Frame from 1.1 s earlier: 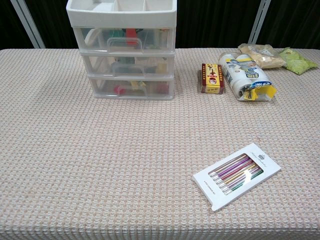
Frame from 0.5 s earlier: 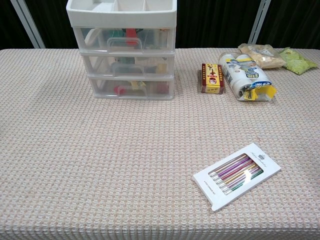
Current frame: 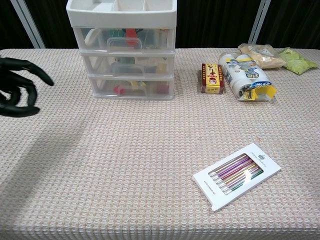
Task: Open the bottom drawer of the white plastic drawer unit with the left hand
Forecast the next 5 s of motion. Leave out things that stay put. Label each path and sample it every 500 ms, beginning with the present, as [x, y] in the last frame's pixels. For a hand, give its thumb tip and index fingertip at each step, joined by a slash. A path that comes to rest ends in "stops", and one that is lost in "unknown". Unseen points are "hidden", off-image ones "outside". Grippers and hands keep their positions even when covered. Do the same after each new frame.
clear plastic bottom drawer: [133, 85] [133, 85] [133, 85] [133, 85] [134, 85] [134, 83] [133, 89] [133, 92] stops
small yellow candy packet: [137, 85] [137, 85] [137, 85] [137, 85] [138, 85] [138, 83] [137, 87] [135, 89] [134, 90] stops
left robot hand: [39, 109]/[53, 84] [90, 115]/[116, 90] [121, 95]/[133, 93] [128, 94]/[139, 89] [131, 94]/[142, 86] [130, 92]/[139, 86] [128, 97]/[137, 92] [125, 103]/[136, 98] [116, 104]/[133, 97] [101, 105]/[140, 77] [115, 111]/[137, 90]

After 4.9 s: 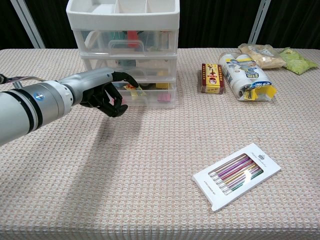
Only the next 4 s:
clear plastic bottom drawer: [133, 94] [131, 98] [130, 104] stops
small yellow candy packet: [134, 90] [134, 98] [133, 108] [133, 110] [133, 110] [133, 110] [135, 105] [140, 92] [143, 122]
left robot hand: [114, 109]/[138, 86] [120, 117]/[137, 104] [120, 128]/[134, 115] [119, 117]/[139, 100] [124, 108]/[144, 91] [126, 114]/[147, 98] [128, 111]/[146, 98] [133, 98]/[148, 86] [134, 127]/[152, 116]

